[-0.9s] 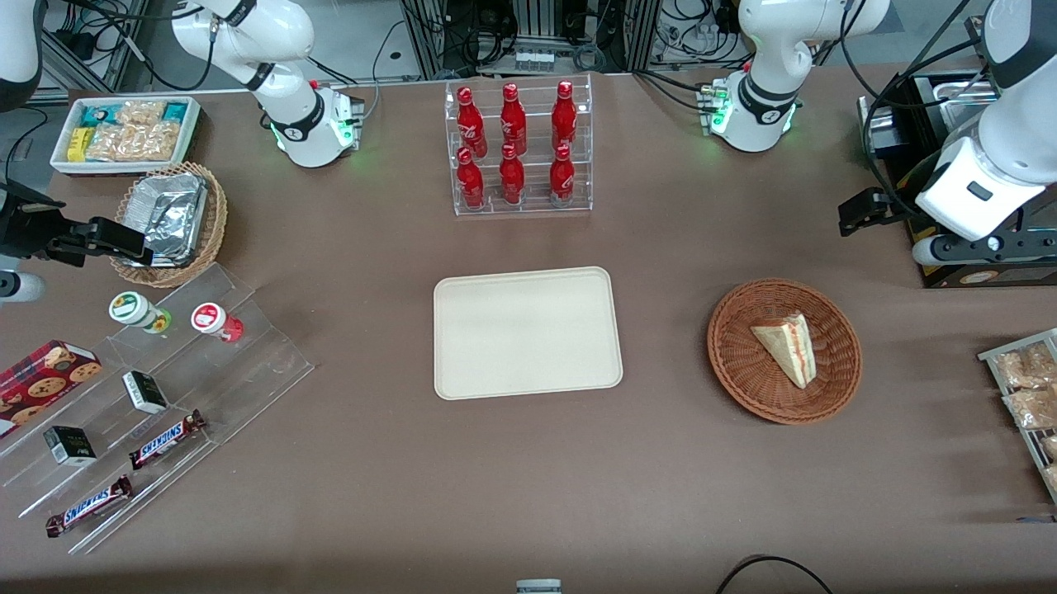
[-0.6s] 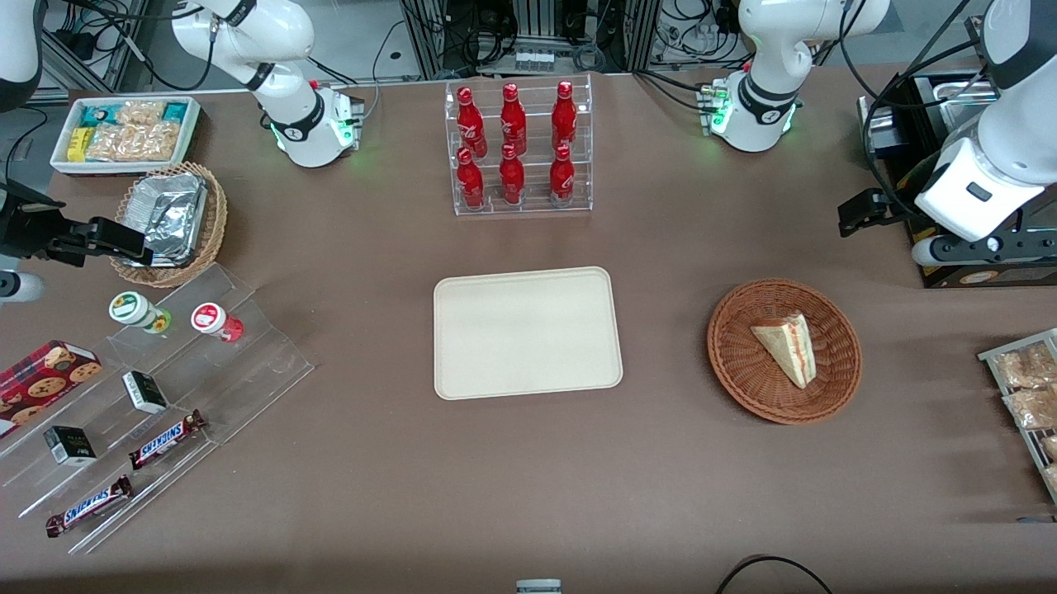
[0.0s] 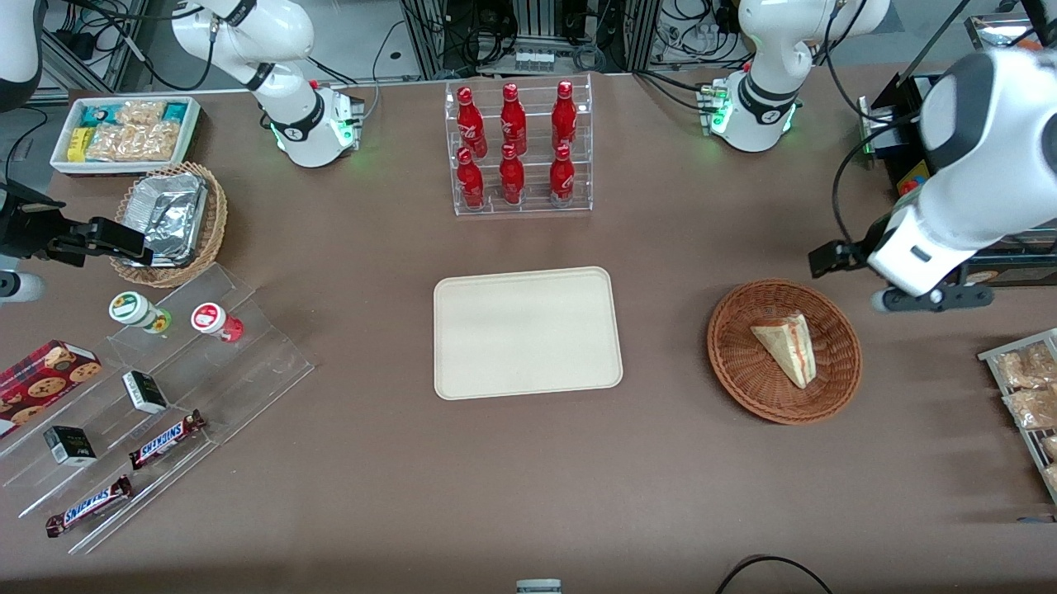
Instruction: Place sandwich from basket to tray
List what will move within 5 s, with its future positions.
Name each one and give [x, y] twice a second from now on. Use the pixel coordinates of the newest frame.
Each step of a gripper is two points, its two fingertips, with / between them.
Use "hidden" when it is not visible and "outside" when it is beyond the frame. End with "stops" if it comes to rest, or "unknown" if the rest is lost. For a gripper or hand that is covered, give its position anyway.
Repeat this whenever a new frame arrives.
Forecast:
triangular sandwich: [788, 348] [788, 348] [788, 348] [788, 348] [788, 348] [788, 348] [788, 348] [788, 348] [785, 348] [760, 347] [693, 344]
gripper: [816, 272]/[875, 268] [790, 298]/[842, 295] [781, 308]/[831, 304] [781, 316]/[827, 304] [789, 330]/[828, 310] [784, 339]/[820, 317] [776, 343]/[810, 320] [778, 338]/[797, 326] [784, 333]/[792, 328] [767, 332]/[774, 329] [691, 323]/[699, 322]

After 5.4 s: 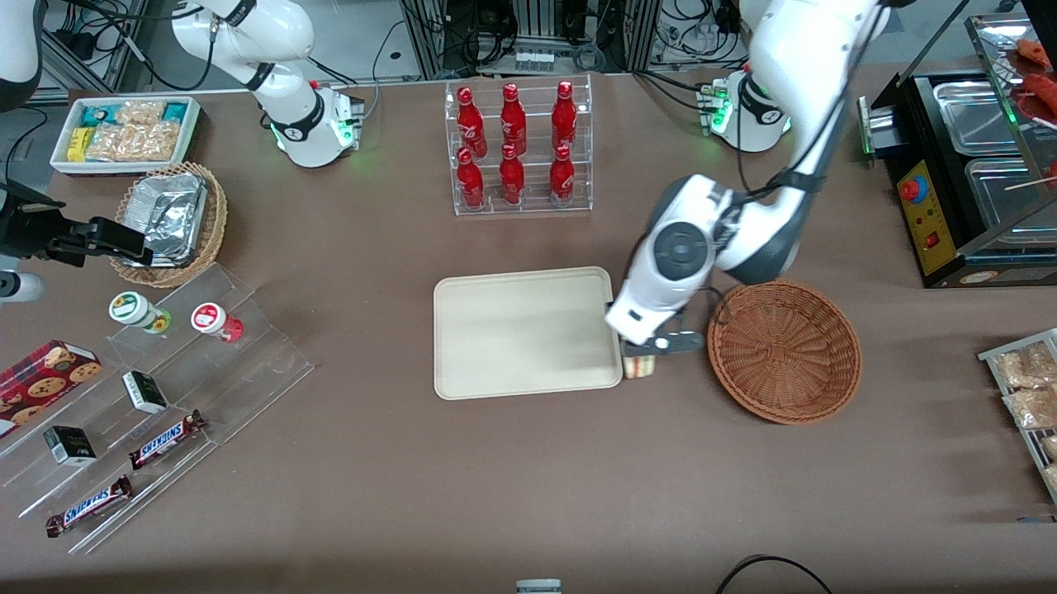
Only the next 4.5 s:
triangular sandwich: [637, 343] [579, 338] [538, 332] [530, 328] stops
gripper: [634, 319]/[642, 319] [558, 313]/[566, 312] [534, 311]/[541, 310] [526, 310]/[533, 309] [512, 313]/[544, 307] [507, 312]/[553, 303] [560, 326]/[610, 319] [648, 334]/[702, 332] [729, 326]/[786, 330] [766, 275]/[825, 277]

